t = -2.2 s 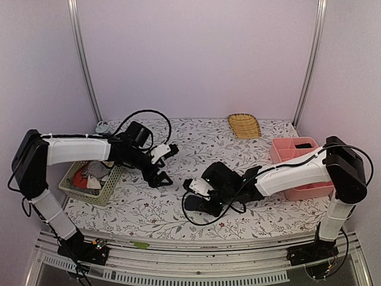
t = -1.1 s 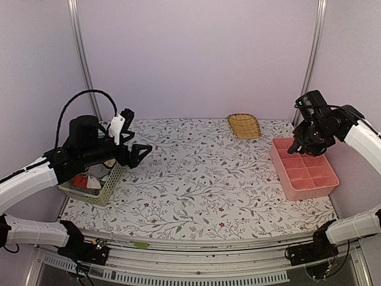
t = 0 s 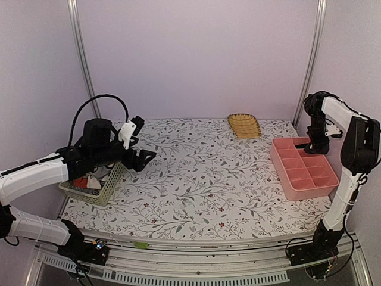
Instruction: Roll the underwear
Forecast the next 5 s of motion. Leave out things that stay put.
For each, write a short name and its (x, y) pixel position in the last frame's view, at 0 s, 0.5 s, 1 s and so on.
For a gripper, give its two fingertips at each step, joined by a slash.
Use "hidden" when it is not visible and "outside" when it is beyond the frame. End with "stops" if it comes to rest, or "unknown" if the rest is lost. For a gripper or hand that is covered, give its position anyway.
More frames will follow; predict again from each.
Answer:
rolled black underwear: (316, 148) (311, 152) stops
beige underwear with black trim: (109, 152) (109, 152) (109, 152) (109, 152) (109, 152) (109, 152) (109, 152) (109, 152) (110, 153) (114, 149) (126, 140)
robot's left gripper: (138, 141)/(155, 154) (139, 142)/(156, 157) (141, 143)/(157, 158) (142, 142)/(158, 157) (142, 142)/(158, 157) (141, 141)/(158, 155) (128, 127)/(147, 134) (96, 140)/(111, 137) (114, 159)/(123, 157) (114, 156)/(114, 156) (129, 113)/(129, 113)
robot's right gripper: (318, 147)/(319, 150) (313, 149)/(314, 152) (310, 153)/(312, 155) (309, 154)/(311, 157) (308, 152)/(311, 159) (309, 146)/(313, 154) (299, 110)/(308, 126) (274, 104)/(287, 118) (265, 116)/(279, 128) (264, 116)/(278, 127) (263, 114)/(277, 125)

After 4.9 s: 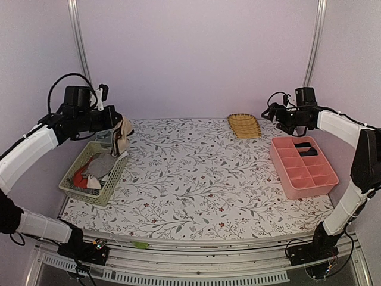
beige underwear with black trim: (121, 136) (163, 171) (198, 198) (198, 198) (198, 199) (199, 201) (198, 198) (197, 192) (196, 190) (194, 188) (191, 177)
robot's left gripper: (122, 117)/(122, 117) (148, 127)/(154, 126) (155, 162)/(169, 169) (226, 195)/(229, 204) (223, 204)/(226, 211) (224, 208)/(227, 217) (227, 209)/(227, 209) (196, 152)/(196, 152) (186, 153)/(186, 153) (183, 151)/(183, 151) (179, 149)/(179, 149)
robot's right gripper: (263, 115)/(277, 125) (261, 114)/(275, 125) (257, 134)/(268, 144) (262, 150)/(272, 162) (265, 152)/(275, 165) (265, 152)/(275, 165) (265, 153)/(275, 166) (258, 167)/(267, 177) (225, 195)/(237, 201) (214, 197)/(227, 203) (219, 192)/(219, 192)

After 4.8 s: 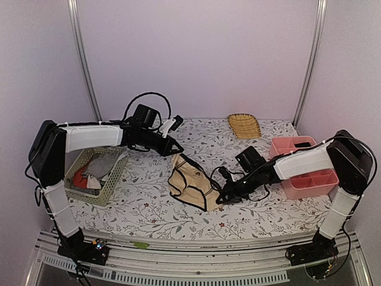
beige underwear with black trim: (193, 186) (188, 158) (179, 192) (187, 202) (196, 212) (196, 213) (196, 213) (196, 213) (196, 213) (201, 203) (201, 198)
robot's left gripper: (181, 150)/(181, 150) (162, 126)/(162, 126) (144, 153)/(144, 153) (142, 156)/(151, 162) (166, 192)/(171, 196) (175, 188)/(178, 191) (201, 164)/(205, 167) (170, 173)/(174, 176) (161, 196)/(164, 198) (188, 173)/(190, 175) (195, 149)/(199, 153)
robot's right gripper: (217, 201)/(219, 201) (227, 167)/(227, 167) (232, 192)/(232, 192) (234, 180)/(250, 176) (225, 188)/(234, 189) (228, 192)/(236, 194) (232, 196)/(239, 197) (226, 196)/(233, 198) (224, 195)/(230, 196) (231, 196)/(236, 197) (219, 207)/(224, 208)

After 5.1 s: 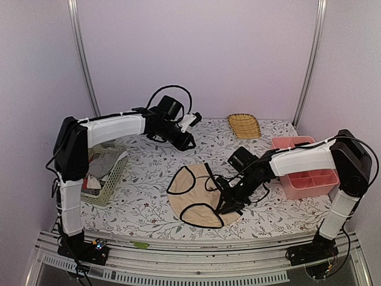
beige underwear with black trim: (201, 198) (193, 203) (191, 204) (191, 204) (191, 204) (192, 202) (194, 197) (197, 192) (198, 196) (199, 203) (200, 205)
robot's left gripper: (189, 143)/(194, 147) (167, 163)/(172, 167) (169, 168)/(173, 172) (176, 165)/(180, 167) (176, 168)/(179, 170) (178, 173)/(181, 174) (181, 170)/(181, 170) (183, 159)/(183, 159) (183, 181)/(183, 181) (183, 204)/(183, 204) (182, 199)/(184, 203)
robot's right gripper: (217, 211)/(222, 212) (199, 229)/(203, 229) (204, 186)/(211, 188) (210, 160)/(216, 161) (210, 172)/(215, 172) (209, 175)/(212, 175) (212, 172)/(212, 172) (217, 156)/(218, 156) (220, 182)/(220, 182) (222, 201)/(222, 201) (219, 200)/(223, 200)

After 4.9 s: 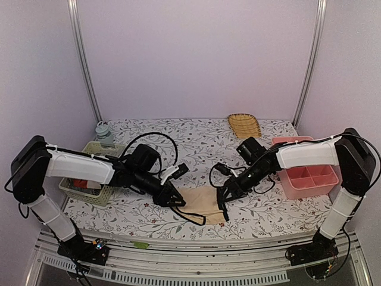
robot's left gripper: (182, 200)/(185, 204) (180, 198)/(184, 202) (172, 189)/(176, 193) (189, 199)/(191, 206) (191, 205)/(193, 213) (191, 211)/(192, 219) (191, 208)/(192, 215) (192, 208)/(193, 214) (194, 210)/(194, 210) (197, 215)/(197, 215) (197, 224)/(197, 224)
robot's right gripper: (218, 201)/(223, 200) (218, 204)/(222, 204) (207, 201)/(212, 203) (217, 209)/(223, 212) (215, 206)/(222, 209) (215, 207)/(218, 209) (215, 208)/(215, 208) (215, 208)/(215, 208) (216, 207)/(216, 207) (219, 209)/(220, 209) (216, 215)/(216, 215)

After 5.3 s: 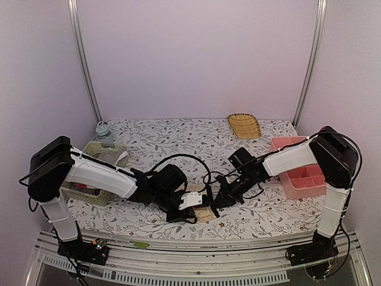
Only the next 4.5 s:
beige underwear with black trim: (192, 203) (192, 205) (192, 208) (192, 209) (191, 211) (192, 211) (192, 212) (190, 212) (190, 212) (189, 217)
robot's left gripper: (194, 216)/(194, 216) (194, 222)/(193, 228) (174, 179)/(183, 201) (171, 188)/(178, 196) (169, 199)/(173, 203) (177, 190)/(180, 201) (187, 226)/(186, 237) (190, 226)/(189, 236) (192, 230)/(192, 232) (189, 236)/(189, 236)
robot's right gripper: (212, 207)/(213, 207) (217, 214)/(218, 215) (212, 178)/(220, 183) (197, 185)/(201, 189) (205, 204)/(208, 206) (205, 192)/(208, 195) (200, 207)/(201, 208) (195, 217)/(196, 218) (196, 218)/(196, 218) (195, 205)/(198, 207)

